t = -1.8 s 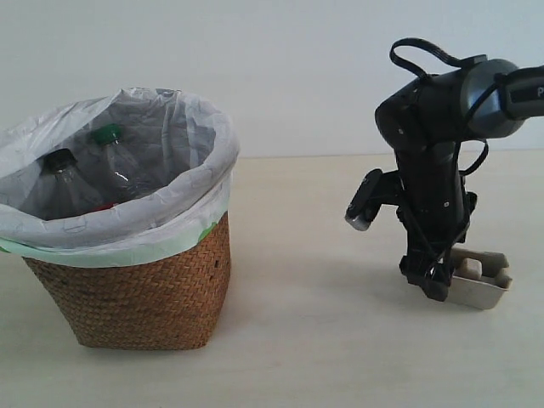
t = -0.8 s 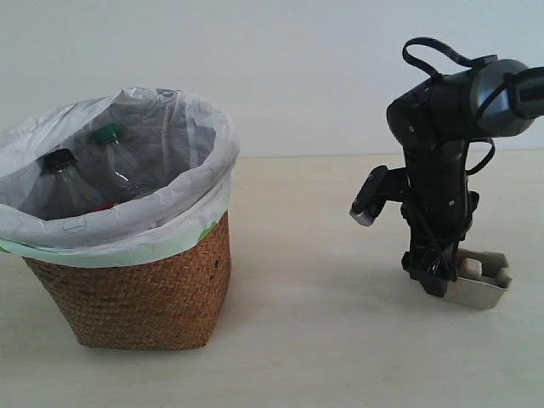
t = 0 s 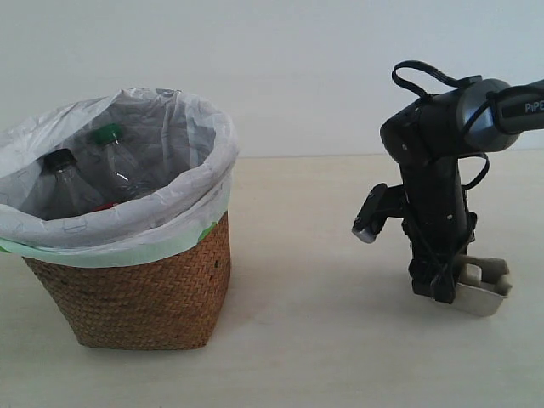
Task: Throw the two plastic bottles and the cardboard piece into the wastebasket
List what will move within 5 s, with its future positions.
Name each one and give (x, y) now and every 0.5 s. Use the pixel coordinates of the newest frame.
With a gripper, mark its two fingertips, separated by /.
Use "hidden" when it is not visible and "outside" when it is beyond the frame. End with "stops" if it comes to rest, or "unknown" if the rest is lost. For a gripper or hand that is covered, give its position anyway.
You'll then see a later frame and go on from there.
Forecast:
beige cardboard piece: (472, 284) (472, 285) (435, 252) (405, 207) (404, 170) (349, 127) (234, 59) (180, 3) hidden hidden hidden
robot's right gripper: (444, 301)/(457, 263) (452, 295)/(459, 274) (424, 244)/(441, 228) (364, 180)/(386, 171) (394, 131)/(420, 121) (279, 107)/(304, 111) (402, 88)/(432, 81) outside outside outside/(326, 4) outside

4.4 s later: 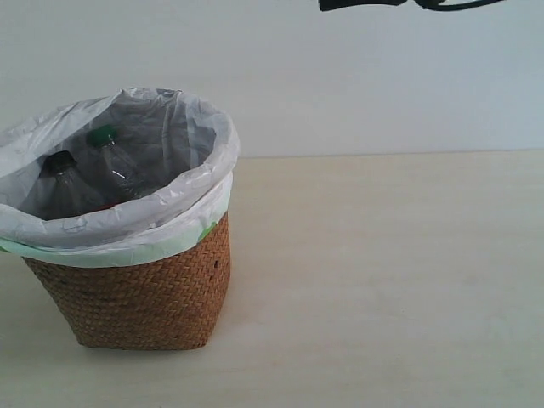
robot's right gripper: outside (397, 7)/(397, 8) (520, 126)/(520, 126) (509, 213)/(509, 213) (535, 179)/(536, 179) outside outside outside outside outside outside

